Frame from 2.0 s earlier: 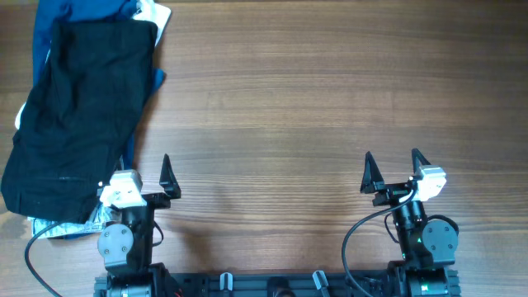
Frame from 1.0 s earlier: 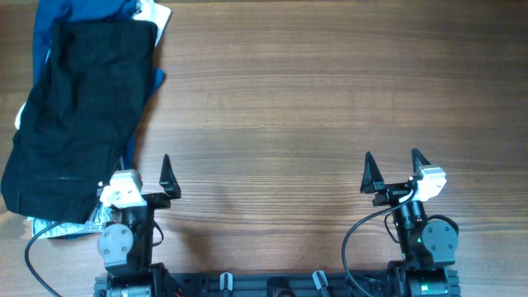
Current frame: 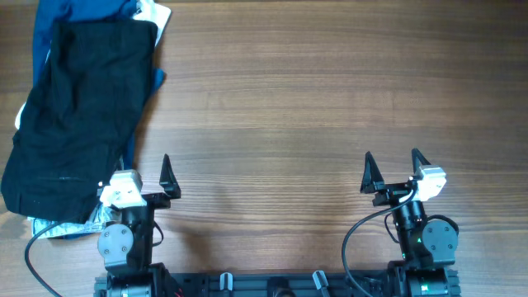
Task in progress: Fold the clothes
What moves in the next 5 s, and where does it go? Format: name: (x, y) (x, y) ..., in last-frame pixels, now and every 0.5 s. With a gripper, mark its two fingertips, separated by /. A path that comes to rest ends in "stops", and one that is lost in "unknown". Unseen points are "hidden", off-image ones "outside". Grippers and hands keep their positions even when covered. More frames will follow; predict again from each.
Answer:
robot's left gripper: (120, 161)/(164, 157) (120, 161)/(164, 157) (120, 157)/(165, 155) (113, 145)/(158, 140) (115, 120)/(157, 108) (118, 144)/(159, 132) (102, 144)/(136, 133) (115, 131)/(144, 127) (120, 134)/(131, 133) (134, 88)/(134, 88) (132, 93)/(166, 94)
robot's right gripper: (370, 154)/(412, 150) (371, 154)/(414, 150) (383, 146)/(429, 143) (382, 122)/(431, 113) (363, 75)/(407, 69) (340, 76)/(374, 77) (340, 75)/(374, 77) (339, 75)/(373, 78) (340, 73)/(373, 77) (342, 66)/(373, 70) (343, 67)/(374, 72)

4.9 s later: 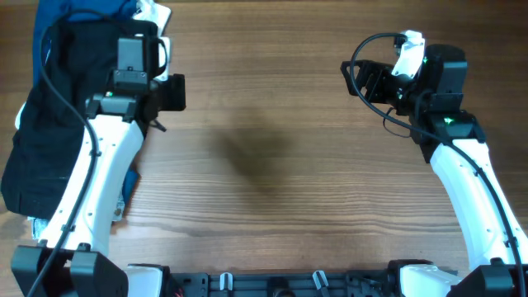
robot's left gripper: (149, 87)/(178, 88) (112, 123)/(149, 123) (104, 123)/(133, 121) (121, 120)/(121, 120) (206, 87)/(206, 87) (151, 123)/(193, 127) (100, 147)/(142, 140) (102, 157)/(138, 147) (97, 141)/(117, 133) (96, 138)/(118, 130) (104, 145)/(124, 138)

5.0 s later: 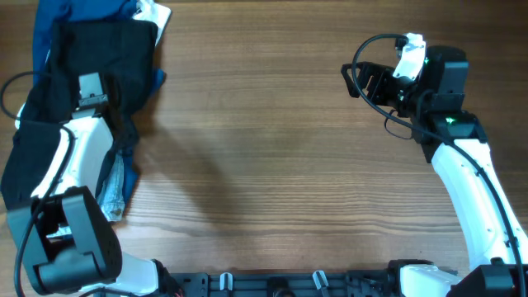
black shorts: (79, 120) (80, 120) (82, 116) (140, 105) (245, 107) (271, 98) (271, 98) (271, 98) (280, 92) (295, 82) (309, 71)
robot's left gripper: (104, 145)/(124, 138) (112, 154)/(113, 154) (115, 127)/(115, 127) (192, 98)/(192, 98) (305, 90)/(305, 90) (261, 53)/(303, 58) (208, 99)/(252, 102) (150, 92)/(193, 84) (137, 93)/(180, 82) stops
robot's right gripper: (344, 69)/(377, 75) (344, 69)/(377, 75) (344, 69)/(377, 75) (348, 62)/(378, 67) (464, 50)/(493, 67) (448, 71)/(475, 90) (348, 97)/(378, 103) (349, 112)/(375, 114) (353, 115)/(373, 116) (346, 124)/(347, 124) (372, 60)/(372, 60)

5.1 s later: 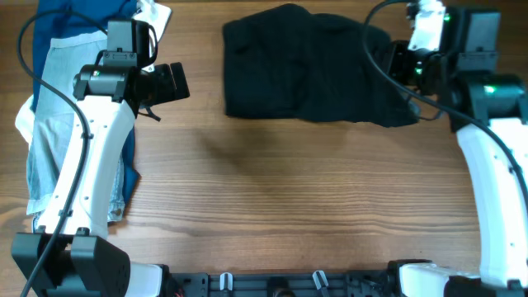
black shorts: (312, 69) (300, 87) (289, 105) (285, 110) (285, 110) (285, 110) (287, 110) (271, 84) (258, 68) (256, 62) (262, 61)
robot's left gripper: (136, 93)/(180, 83) (109, 87)/(152, 73) (83, 88)/(126, 70) (235, 96)/(267, 122) (276, 145)/(293, 175) (277, 152)/(285, 165) (272, 111)/(272, 111) (263, 8)/(263, 8) outside outside outside
robot's right gripper: (381, 53)/(382, 53) (369, 52)/(369, 52) (257, 107)/(289, 99) (360, 55)/(394, 66) (371, 58)/(407, 68) (383, 57)/(419, 69) (383, 57)/(419, 69) (356, 76)/(382, 89) (259, 112)/(284, 112) (246, 93)/(268, 96) (281, 92)/(281, 92)

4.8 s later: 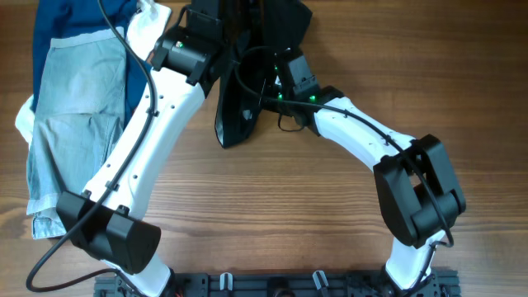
black shorts: (257, 61) (269, 60) (297, 112) (296, 112) (292, 111) (298, 110) (300, 110) (297, 110) (298, 110) (303, 81) (313, 68)
robot's left gripper: outside outside (237, 67)/(237, 67) (231, 59)/(231, 59) (199, 58)/(199, 58) (231, 83)/(231, 83) (243, 78)/(243, 78) (219, 69)/(219, 69) (218, 74)/(218, 74) (179, 34)/(179, 34) (173, 17)/(173, 17)
robot's right gripper: (260, 95)/(261, 95) (343, 72)/(344, 72) (359, 87)/(387, 99) (304, 146)/(327, 150) (299, 147)/(315, 151) (344, 105)/(357, 111) (329, 130)/(352, 139) (310, 180)/(337, 188) (319, 184)/(319, 184) (421, 76)/(422, 76) (472, 55)/(472, 56)

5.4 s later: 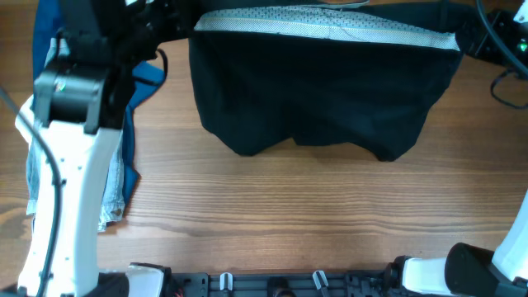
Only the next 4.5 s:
black shorts: (322, 76) (327, 111) (331, 159) (325, 126) (323, 106) (323, 106) (323, 105) (322, 103) (323, 98) (326, 90)
robot's left gripper: outside (147, 57)/(147, 57) (164, 84)/(164, 84) (225, 58)/(225, 58) (223, 11)/(258, 4) (214, 52)/(248, 44) (184, 71)/(216, 54) (184, 72)/(216, 55) (188, 71)/(220, 55) (189, 81)/(223, 68)
robot's right gripper: (469, 23)/(469, 23) (501, 111)/(501, 111) (502, 98)/(503, 98) (396, 45)/(397, 45) (347, 3)/(379, 7) (326, 27)/(359, 31) (294, 35)/(310, 46) (281, 31)/(292, 39) outside (320, 4)/(354, 10)

